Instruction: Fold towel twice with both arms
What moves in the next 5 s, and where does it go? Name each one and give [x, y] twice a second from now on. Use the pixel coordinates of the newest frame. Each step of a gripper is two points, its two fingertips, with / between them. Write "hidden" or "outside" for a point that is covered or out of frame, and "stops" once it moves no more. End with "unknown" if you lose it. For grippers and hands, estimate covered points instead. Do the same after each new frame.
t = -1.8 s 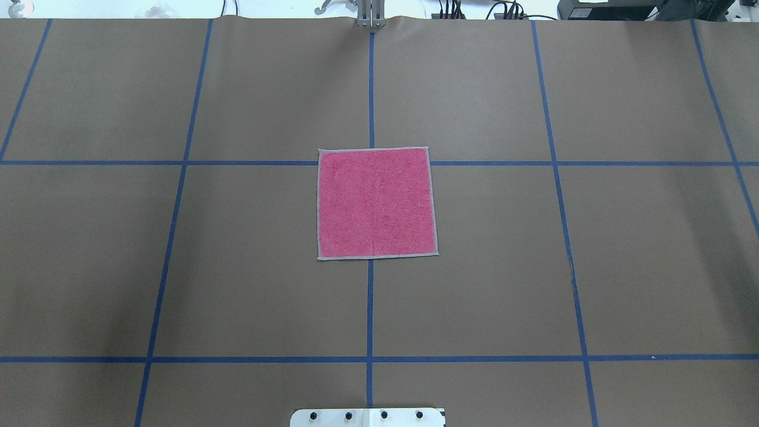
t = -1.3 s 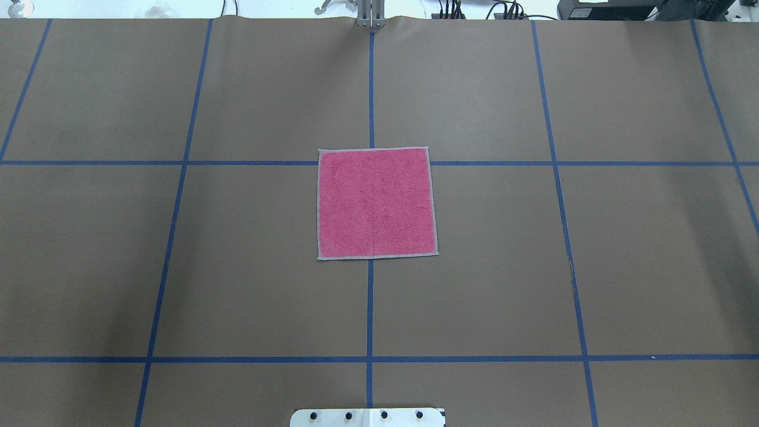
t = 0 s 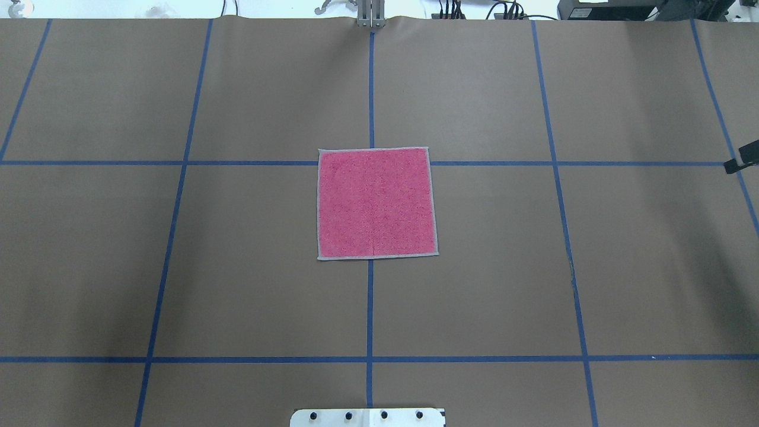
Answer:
robot's left gripper: outside outside outside outside outside outside/[8, 147] stops
robot's right gripper: [729, 170]/outside [628, 167]/[665, 175] [528, 175]/[565, 192] [452, 206]/[487, 228] [420, 223]/[452, 244] [420, 234]/[440, 249] [425, 237]/[442, 250] [427, 238]/[444, 251] stops

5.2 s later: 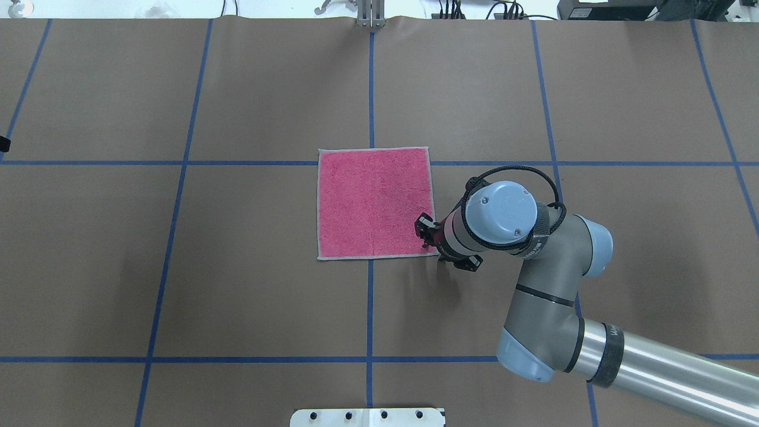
robot's left gripper: outside/[6, 151] outside/[6, 151] outside/[6, 150] outside/[25, 140] [89, 159]/[130, 139] [225, 205]/[262, 180] [293, 241]/[326, 221] [314, 249]/[341, 234] [317, 254]/[335, 244] [317, 260]/[333, 251] [318, 262]/[333, 254]

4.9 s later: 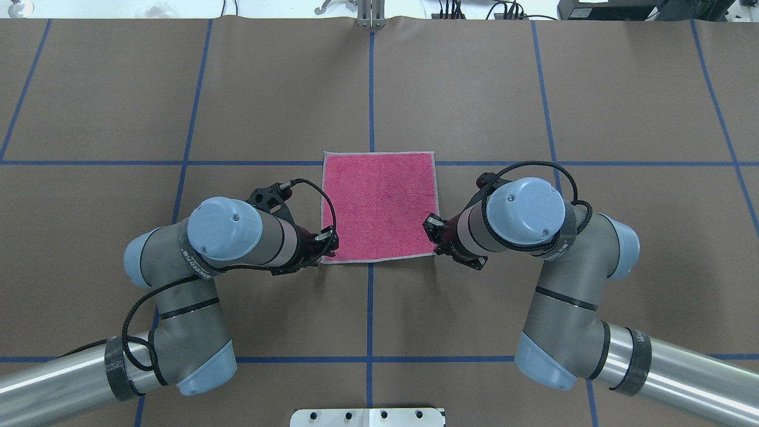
robot's left gripper: [318, 262]/[333, 253] [320, 262]/[332, 256] [327, 260]/[327, 260] [328, 259]/[328, 259] [320, 267]/[334, 258] [322, 267]/[333, 260] [322, 267]/[333, 260] [321, 267]/[332, 260] [324, 266]/[332, 261] [328, 262]/[328, 262] [333, 259]/[333, 259]

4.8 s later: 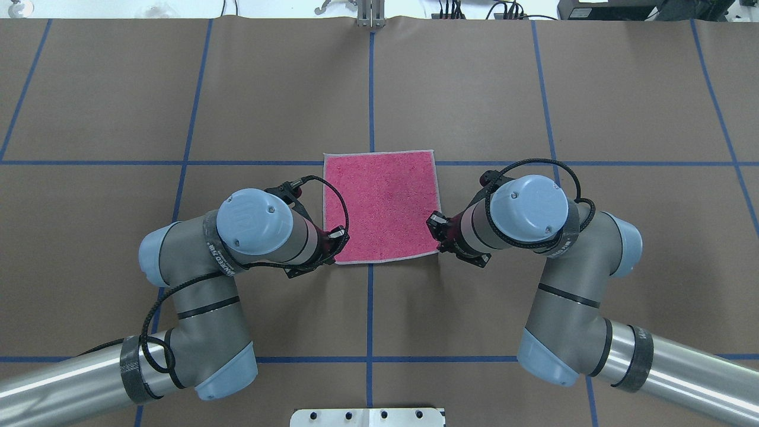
robot's left gripper: [331, 260]/[332, 260] [333, 258]/[334, 258] [329, 260]/[329, 260] [328, 269]/[328, 269] [331, 266]/[331, 266] [327, 228]/[327, 228] [328, 202]/[328, 202] [330, 185]/[330, 185] [326, 177]/[326, 177] stops
robot's right gripper: [442, 247]/[442, 247] [442, 245]/[442, 245] [448, 248]/[448, 248] [449, 255]/[449, 255] [447, 255]/[447, 256] [444, 229]/[444, 229] [440, 205]/[441, 205] [438, 187]/[438, 188] [437, 181]/[437, 181] stops

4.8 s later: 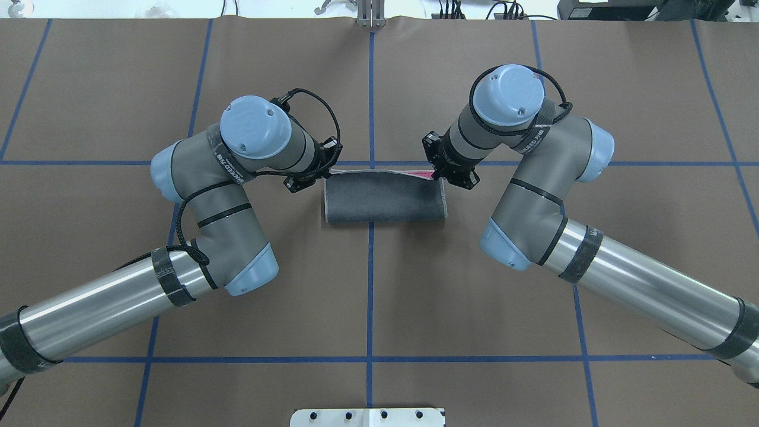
pink and grey towel: [385, 196] [386, 195] [387, 195] [387, 195] [387, 195] [387, 195] [387, 195] [387, 195] [387, 196] [385, 198] [387, 212]
robot's left gripper: [327, 175]/[327, 175] [329, 174]/[329, 174] [326, 176]/[334, 169] [310, 170]/[340, 140] [305, 158]/[335, 126] stops
robot's right gripper: [437, 177]/[437, 177] [438, 176]/[439, 176] [439, 173]/[442, 176] [431, 158]/[451, 180] [430, 162]/[455, 196] [426, 191]/[441, 222] [428, 204]/[439, 229] [430, 209]/[440, 230] [432, 219]/[435, 226] [431, 224]/[431, 225] [430, 242]/[430, 243]

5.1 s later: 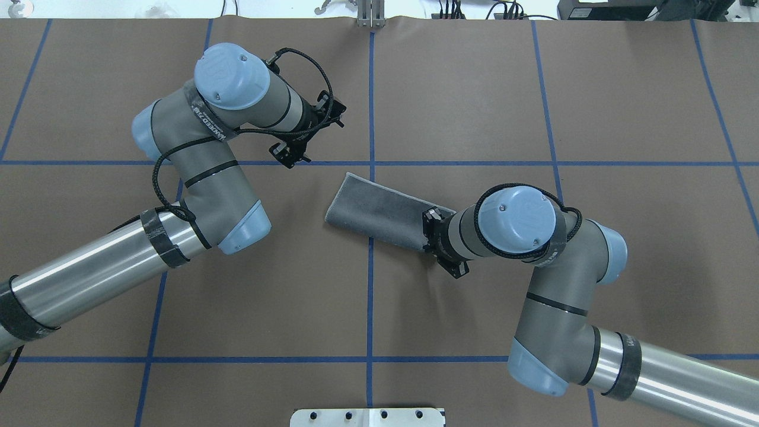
pink and grey towel: [388, 215] [383, 248] [378, 272] [377, 278] [377, 278] [377, 278] [377, 278] [377, 277] [373, 268] [369, 246] [367, 226]
robot's left gripper: [309, 158]/[339, 126] [310, 156]/[340, 123] [310, 155]/[341, 122] [307, 160]/[338, 127] [312, 210]/[346, 179] [311, 259]/[345, 231] [320, 271]/[348, 250] [334, 262]/[343, 255] [340, 244]/[341, 244] [349, 206]/[350, 206] [357, 174]/[362, 171]
robot's right gripper: [428, 248]/[429, 249] [410, 290]/[410, 291] [394, 314]/[395, 315] [383, 309]/[392, 328] [410, 221]/[433, 265] [437, 175]/[462, 218] stops

